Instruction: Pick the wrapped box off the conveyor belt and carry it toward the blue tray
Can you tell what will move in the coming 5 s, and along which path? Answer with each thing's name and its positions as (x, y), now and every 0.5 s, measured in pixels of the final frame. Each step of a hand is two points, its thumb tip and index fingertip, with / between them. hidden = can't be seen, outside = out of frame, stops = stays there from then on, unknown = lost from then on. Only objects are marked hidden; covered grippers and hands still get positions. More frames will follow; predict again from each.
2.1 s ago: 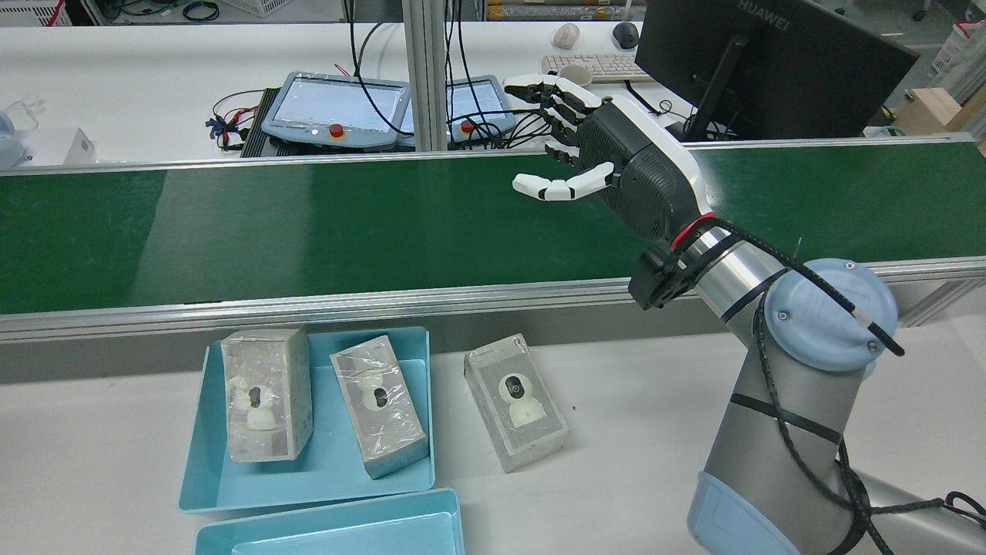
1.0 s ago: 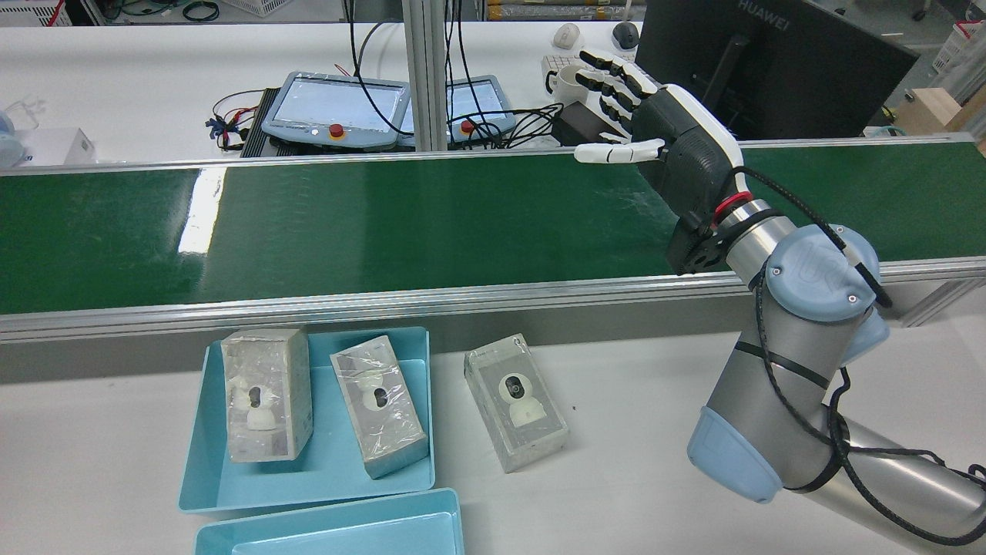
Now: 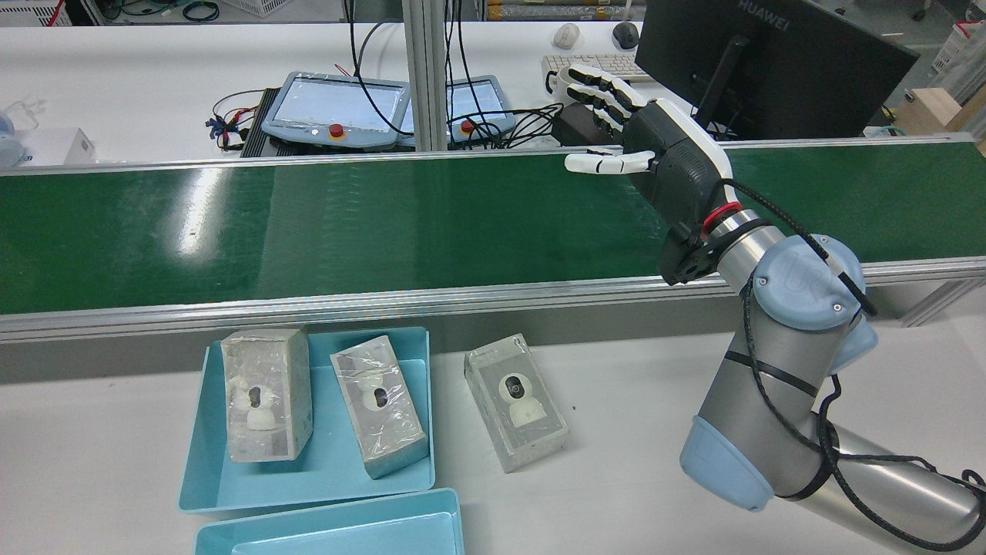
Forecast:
wrapped white box: hidden hidden (3, 208) (9, 200) (21, 191) (35, 183) (52, 177) (76, 175) (103, 174) (135, 172) (167, 171)
five-fingered robot hand: (565, 162)/(569, 69) (562, 165)/(564, 74) (559, 167)/(559, 78) (557, 169)/(557, 80) (550, 172)/(550, 81) (543, 176)/(543, 81) (528, 179)/(526, 82) (511, 172)/(506, 82) (518, 139)/(515, 65) (505, 93)/(507, 25) (490, 94)/(491, 9)

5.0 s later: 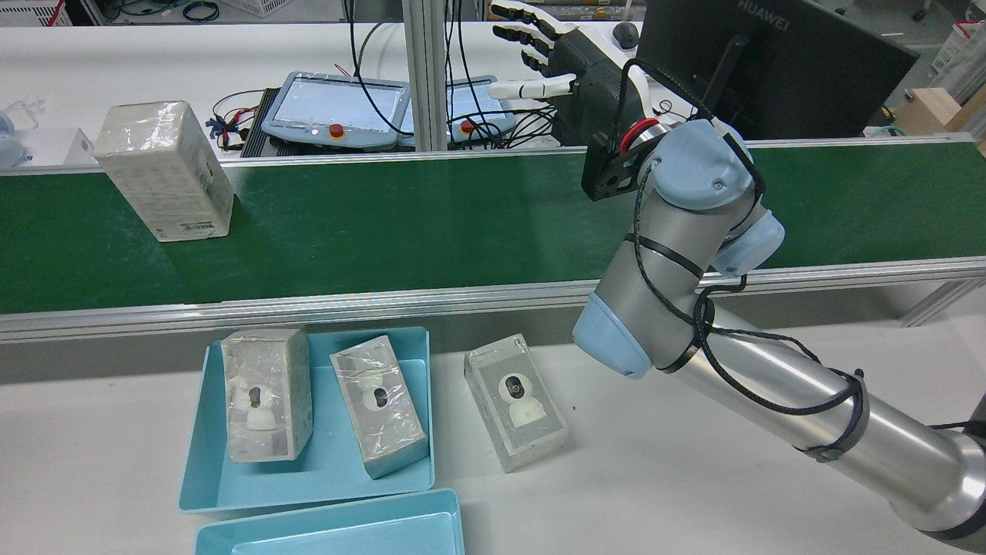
wrapped white box: (165, 171) (195, 170) (225, 168) (254, 166) (285, 165) (314, 163) (344, 162) (373, 161) (403, 160) (432, 160) (461, 160)
metal reacher tool: hidden hidden hidden hidden hidden hidden hidden hidden hidden (119, 373) (139, 382)
five-fingered robot hand: (490, 91)/(491, 6) (484, 131)/(484, 50) (542, 123)/(540, 38) (592, 116)/(588, 29) (592, 119)/(583, 38) (564, 124)/(557, 45) (531, 126)/(527, 48) (511, 135)/(508, 59) (500, 144)/(495, 69) (498, 147)/(493, 74) (496, 153)/(491, 82)

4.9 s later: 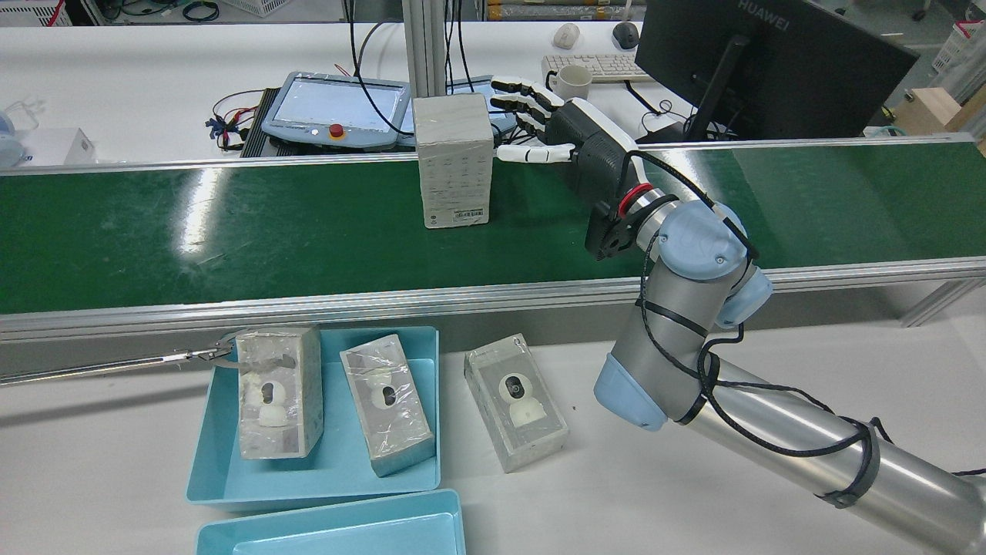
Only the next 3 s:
wrapped white box: (453, 160) (482, 159) (503, 159) (483, 150) (421, 172) (325, 252) (316, 351)
wrapped box with camera picture: (279, 392) (250, 442) (268, 448) hidden hidden hidden hidden
metal reacher tool: (146, 362) (121, 435) (138, 460) hidden hidden hidden hidden
five-fingered robot hand: (496, 153)/(491, 82) (498, 153)/(490, 83) (495, 154)/(493, 92) (495, 113)/(483, 74) (449, 126)/(429, 84) (333, 236)/(323, 155) (287, 341)/(272, 184)

